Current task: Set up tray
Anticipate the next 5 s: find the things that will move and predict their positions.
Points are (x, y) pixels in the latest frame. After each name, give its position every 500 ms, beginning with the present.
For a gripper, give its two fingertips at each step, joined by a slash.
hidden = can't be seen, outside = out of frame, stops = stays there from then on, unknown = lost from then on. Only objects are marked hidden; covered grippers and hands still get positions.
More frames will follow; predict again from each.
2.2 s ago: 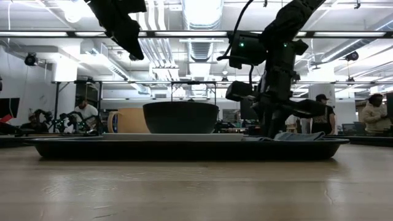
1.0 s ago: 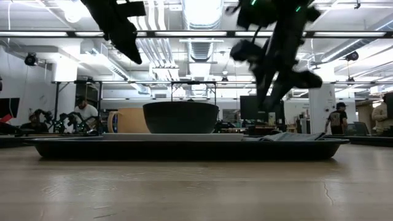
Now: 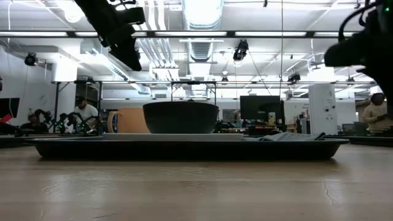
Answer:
spoon with teal handle: hidden hidden hidden hidden hidden hidden hidden hidden (384, 149) (378, 149) (374, 149)
robot's left gripper: (136, 69)/(140, 70) (135, 69)/(139, 71) (135, 69)/(139, 71) (134, 71)/(135, 74) (132, 72)/(133, 75) (130, 74)/(130, 78) stops
robot's right gripper: outside outside outside (370, 159)/outside outside outside outside outside outside (380, 150)/outside (346, 108)/(358, 107)

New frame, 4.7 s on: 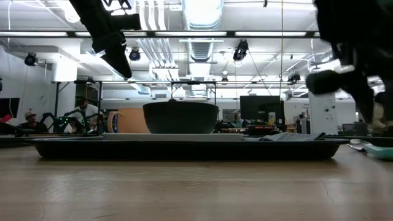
spoon with teal handle: (374, 149) (374, 149) (374, 149) (372, 150) (354, 118) (319, 81) (280, 109) (280, 133) (281, 138) stops
robot's left gripper: (130, 74)/(130, 77) (130, 74)/(131, 77) (127, 75)/(127, 79) (126, 75)/(126, 79) (126, 76)/(126, 79) (125, 80)/(120, 81) (121, 81)/(117, 81) (122, 80)/(119, 80) (121, 81)/(118, 80) (122, 78)/(119, 77) (118, 27)/(114, 17)
robot's right gripper: (372, 124)/(388, 122) (352, 119)/(366, 118) (357, 142)/(382, 141) (357, 153)/(378, 153) (359, 132)/(362, 132) (302, 87)/(303, 87) (272, 115)/(274, 115) (267, 140)/(268, 140) (263, 141)/(269, 141) (262, 110)/(272, 108) (287, 36)/(292, 38)

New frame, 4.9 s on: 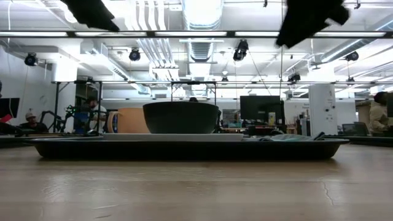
robot's left gripper: (120, 36)/(117, 26) (114, 22)/(111, 10) outside (104, 6)/outside (89, 18)/outside (76, 14)/outside (73, 13)/outside (74, 14)/outside (76, 24)/outside (79, 42)/(46, 18) (80, 65)/(49, 43)
robot's right gripper: (275, 48)/(282, 50) outside/(344, 8) outside outside outside outside outside outside outside outside outside

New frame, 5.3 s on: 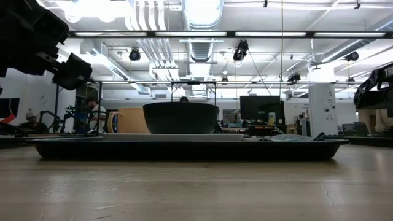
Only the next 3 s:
robot's left gripper: (85, 75)/(57, 55) (104, 93)/(94, 86) (102, 62)/(91, 53) (102, 64)/(91, 55) (103, 68)/(92, 59) (103, 79)/(92, 72) (102, 90)/(91, 86)
robot's right gripper: outside outside outside outside (387, 32)/(377, 38) (368, 41)/(362, 44) (368, 41)/(362, 44)

